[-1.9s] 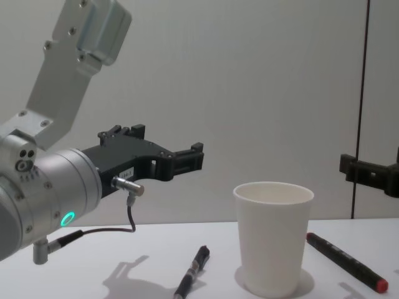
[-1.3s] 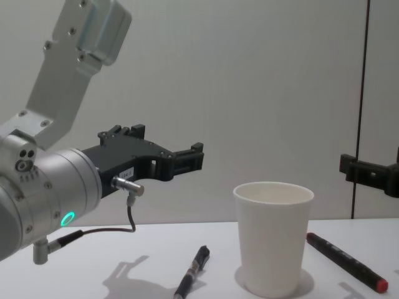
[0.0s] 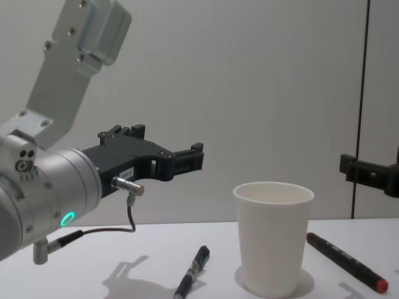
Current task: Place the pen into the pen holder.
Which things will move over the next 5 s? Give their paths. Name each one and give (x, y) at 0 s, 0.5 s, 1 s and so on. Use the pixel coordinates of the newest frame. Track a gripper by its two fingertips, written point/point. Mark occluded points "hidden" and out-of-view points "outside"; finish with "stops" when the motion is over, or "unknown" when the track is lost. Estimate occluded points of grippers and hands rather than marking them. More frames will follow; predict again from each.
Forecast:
right gripper: (344, 164)/(398, 156) (344, 164)/(398, 156) (344, 164)/(398, 156) (344, 164)/(398, 156) (331, 160)/(386, 150) (326, 152)/(376, 141) (331, 146)/(372, 136) (329, 164)/(364, 154) (321, 195)/(353, 185) (313, 223)/(342, 213) (307, 237)/(332, 227)

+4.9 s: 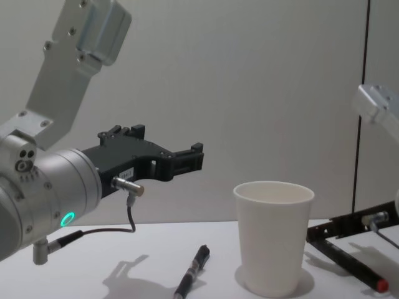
black marker with red ends: (347, 262) (347, 262) (347, 262) (347, 262) (347, 262) (347, 262) (347, 262) (351, 262) (352, 260) (347, 234) (338, 182)
right gripper: (308, 235)/(334, 225) (303, 244)/(326, 235) (303, 246)/(324, 237) (303, 247)/(322, 239) (308, 246)/(322, 239) (310, 246)/(322, 239) (312, 246)/(323, 240) (316, 247)/(325, 241) (317, 246)/(325, 240) (315, 219)/(323, 214) (306, 166)/(316, 160)

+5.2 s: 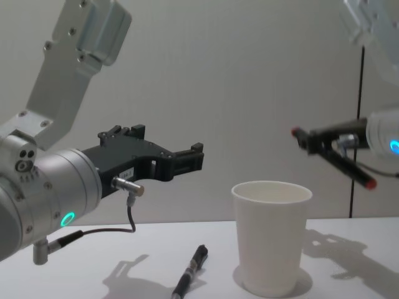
black marker with red ends: (334, 158) (325, 93) (298, 91) (271, 89) (256, 93) (251, 120) (249, 143) (252, 156) (253, 158) (262, 208) (256, 216)
right gripper: (302, 141)/(312, 136) (295, 76)/(309, 70) (268, 72)/(282, 65) (240, 68)/(254, 61) (225, 69)/(239, 62) (221, 95)/(235, 88) (219, 117)/(233, 111) (221, 130)/(236, 124) (222, 132)/(237, 126) (211, 135)/(244, 124) (205, 132)/(253, 115)

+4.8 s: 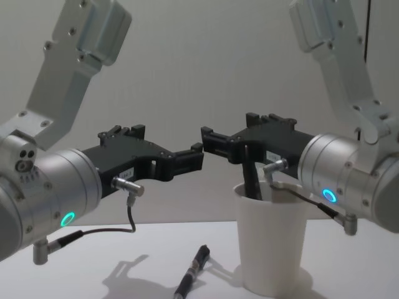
left gripper: (140, 135)/(199, 156) (140, 135)/(199, 156) (140, 135)/(199, 156) (139, 137)/(198, 158) (137, 141)/(196, 161) (135, 145)/(194, 165) (133, 155)/(192, 174) (132, 165)/(190, 184) (130, 175)/(188, 193) (147, 191)/(205, 209) (164, 206)/(223, 224)
right gripper: (205, 138)/(251, 122) (204, 123)/(257, 105) (267, 85)/(322, 72) (315, 93)/(367, 84) (339, 172)/(383, 166) (363, 251)/(398, 247) (368, 224)/(398, 220) (372, 198)/(398, 193) (376, 171)/(398, 166) (383, 81)/(398, 76) (387, 27)/(398, 22)

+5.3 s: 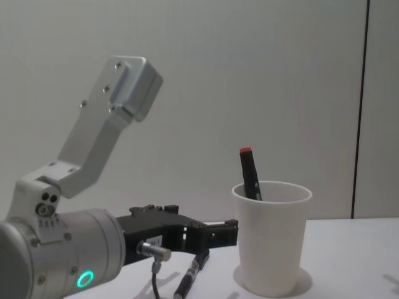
left gripper: (173, 215)/(234, 232) (159, 205)/(219, 222) (153, 204)/(213, 222) (152, 205)/(213, 222) (153, 204)/(214, 221) (155, 208)/(216, 225) (160, 222)/(223, 240) (165, 242)/(228, 262) (162, 257)/(224, 280) (150, 269)/(211, 290) (145, 274)/(207, 291)

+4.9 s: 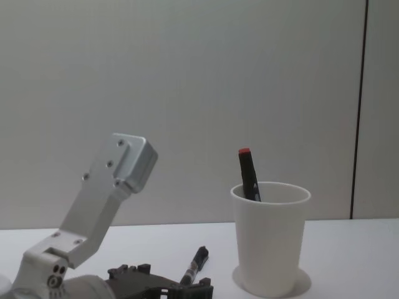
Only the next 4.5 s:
left gripper: (145, 273)/(207, 291) (144, 275)/(206, 292) (145, 277)/(203, 293) (148, 277)/(201, 292) (150, 278)/(199, 292) (152, 278)/(196, 292) (155, 279)/(192, 292) (158, 279)/(189, 292) (160, 280)/(185, 291) (163, 281)/(181, 291)

